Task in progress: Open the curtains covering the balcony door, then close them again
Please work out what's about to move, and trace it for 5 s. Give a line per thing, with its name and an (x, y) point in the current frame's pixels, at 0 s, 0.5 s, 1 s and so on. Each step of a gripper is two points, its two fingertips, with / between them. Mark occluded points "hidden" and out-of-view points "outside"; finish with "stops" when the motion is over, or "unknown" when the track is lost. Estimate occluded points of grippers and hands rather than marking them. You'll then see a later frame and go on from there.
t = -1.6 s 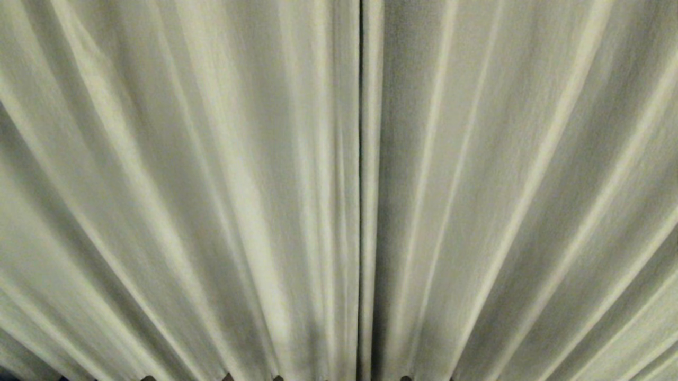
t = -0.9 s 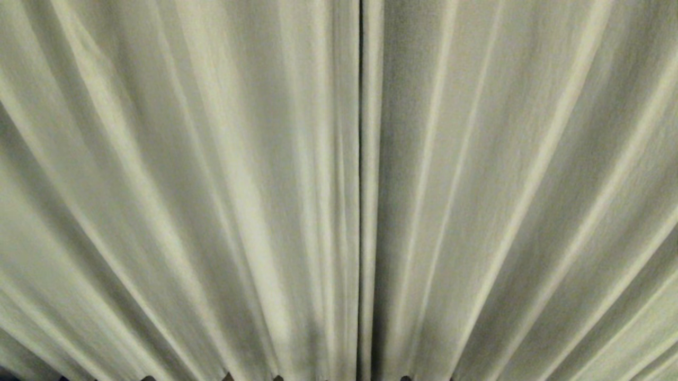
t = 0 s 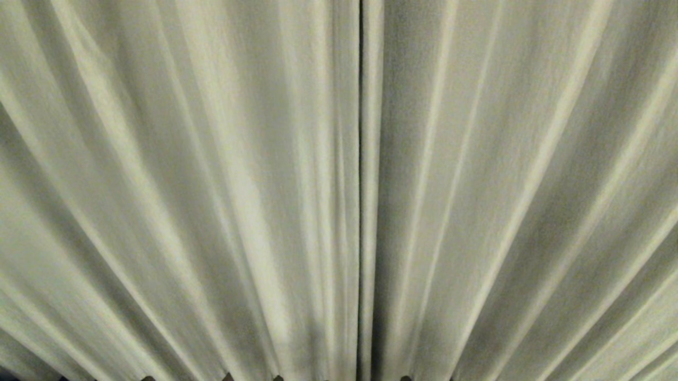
beige heavy curtain: (180, 190) (180, 190) (180, 190) (180, 190) (180, 190) (180, 190) (180, 190) (182, 190) (182, 190) (173, 193) (151, 198)
beige heavy curtain: (519, 190) (519, 190) (519, 190) (519, 190) (519, 190) (519, 190) (520, 190) (522, 190) (538, 190) (553, 192) (553, 195)
robot's right gripper: outside (675, 112)/outside (592, 103)/(639, 99) (554, 77)/(608, 73) (523, 77)/(572, 74) (526, 85)/(552, 83) (574, 65)/(576, 65) outside outside outside outside

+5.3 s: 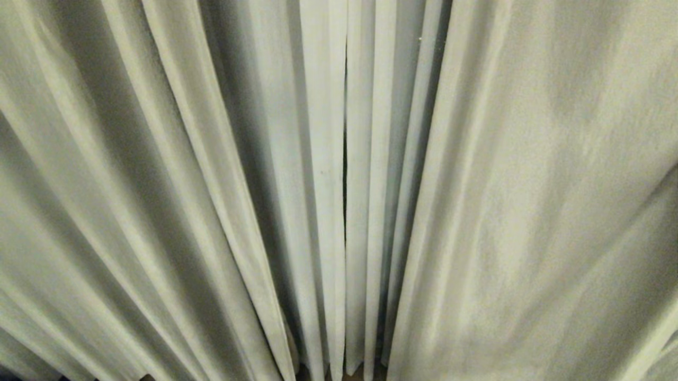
beige heavy curtain: (132, 201) (119, 206) (106, 212) (94, 222) (83, 235) (73, 248) (66, 263) (58, 286) (51, 301) (45, 312) (39, 328)
beige heavy curtain: (547, 197) (556, 201) (566, 206) (579, 217) (593, 234) (608, 251) (615, 267) (623, 291) (630, 311) (636, 329) (650, 348)
robot's right gripper: outside outside (671, 60)/outside outside outside outside outside outside outside stops

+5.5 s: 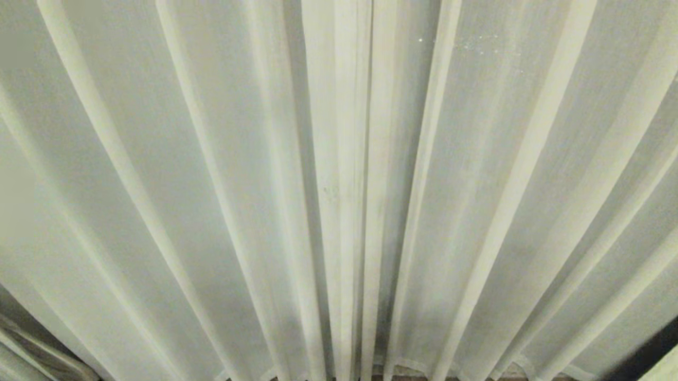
robot's left gripper: outside outside outside outside outside outside (3, 217)/(4, 218) (159, 110)/(167, 112) (232, 79)/(276, 87) (251, 66)/(306, 75) (259, 45)/(316, 54)

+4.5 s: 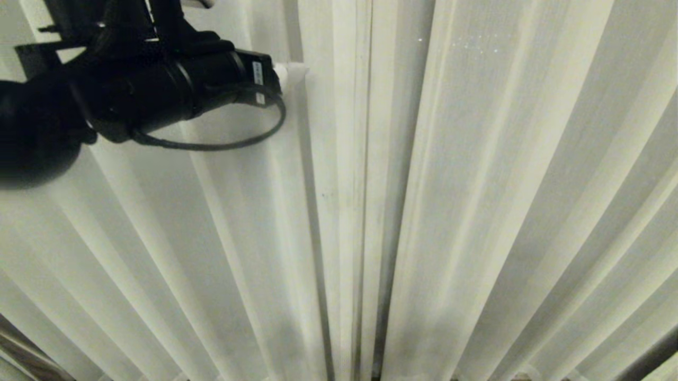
white sheer curtain: (182, 186) (182, 186) (182, 186) (182, 186) (177, 186) (173, 186) (173, 186) (168, 187) (165, 187) (160, 189) (166, 188)
robot's left gripper: (251, 65)/(307, 74) (259, 45)/(316, 53) (265, 43)/(323, 53) (272, 51)/(327, 63) (271, 43)/(296, 47) (241, 43)/(243, 43) (179, 37)/(182, 38) (159, 44)/(162, 44) (143, 45)/(145, 45) (143, 53)/(145, 53) (142, 61)/(144, 61)

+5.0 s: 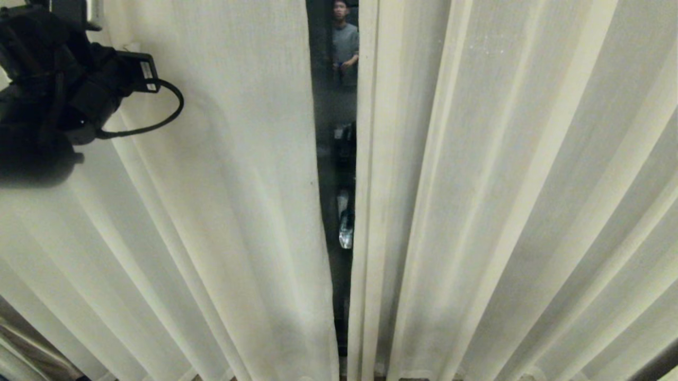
beige heavy curtain: (30, 347) (34, 339) (39, 332) (45, 322) (51, 312) (57, 304) (61, 299) (61, 296) (59, 301) (53, 312) (48, 323)
white sheer curtain: (166, 188) (174, 185) (173, 185) (177, 182) (179, 180) (182, 177) (181, 176) (171, 178) (160, 181) (137, 188) (114, 196)
white sheer curtain: (516, 190) (536, 196) (555, 203) (574, 211) (590, 220) (602, 232) (610, 243) stops
robot's left gripper: (142, 61)/(144, 61) (148, 60)/(150, 61) (151, 58)/(153, 59) (149, 56)/(151, 56) (144, 52)/(146, 52) (141, 48)/(143, 48) (142, 47)/(144, 47) (138, 49)/(140, 49) (109, 54)/(111, 54) (62, 50)/(64, 50) outside

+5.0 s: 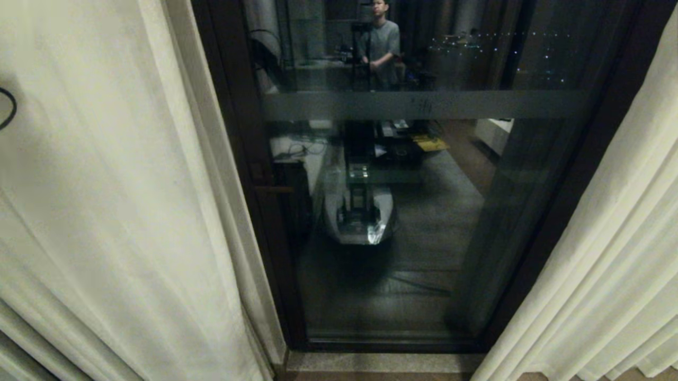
beige heavy curtain: (48, 323) (37, 335) (25, 348) (29, 343) (37, 337) (41, 331) (44, 326) stops
white sheer curtain: (114, 196) (99, 210) (83, 224) (85, 220) (92, 214) (98, 209) (104, 205) stops
robot's left gripper: outside outside outside outside outside outside outside outside outside (14, 94)/(16, 93) (56, 205)/(58, 204)

